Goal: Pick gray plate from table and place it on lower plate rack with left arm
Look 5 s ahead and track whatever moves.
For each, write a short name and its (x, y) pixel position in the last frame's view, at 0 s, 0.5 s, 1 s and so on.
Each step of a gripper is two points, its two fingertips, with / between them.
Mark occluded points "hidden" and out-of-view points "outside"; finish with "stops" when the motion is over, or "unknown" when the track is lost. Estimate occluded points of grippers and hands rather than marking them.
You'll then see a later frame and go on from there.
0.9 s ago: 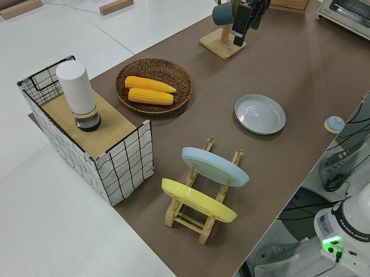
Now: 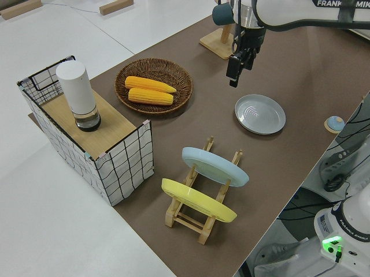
gray plate: (260, 114) (260, 114) (260, 114) (258, 113) (255, 111) (251, 109) (240, 115) (227, 122) (226, 123) (224, 124) (225, 129)
black robot gripper: (233, 86)/(247, 69) (237, 106)/(250, 89) (241, 126)/(252, 110) (242, 131)/(251, 117) (242, 126)/(247, 117) (241, 121)/(244, 117) (231, 121)/(233, 117) (220, 122)/(222, 118) (222, 119)/(224, 115) (225, 115)/(226, 112) (227, 120)/(228, 116)

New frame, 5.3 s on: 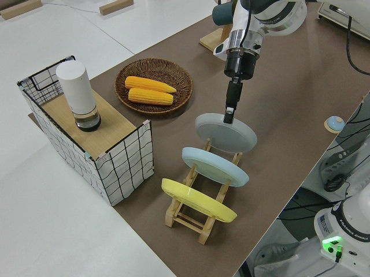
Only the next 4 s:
gray plate: (226, 133) (224, 134) (225, 137) (226, 139) stops
black robot gripper: (228, 123)/(229, 119) (226, 122)/(228, 119) (228, 120)/(231, 114) (231, 117)/(236, 107) (234, 112)/(240, 98) (231, 90)/(242, 75) (227, 69)/(244, 51) (225, 51)/(246, 32) (228, 47)/(250, 29)

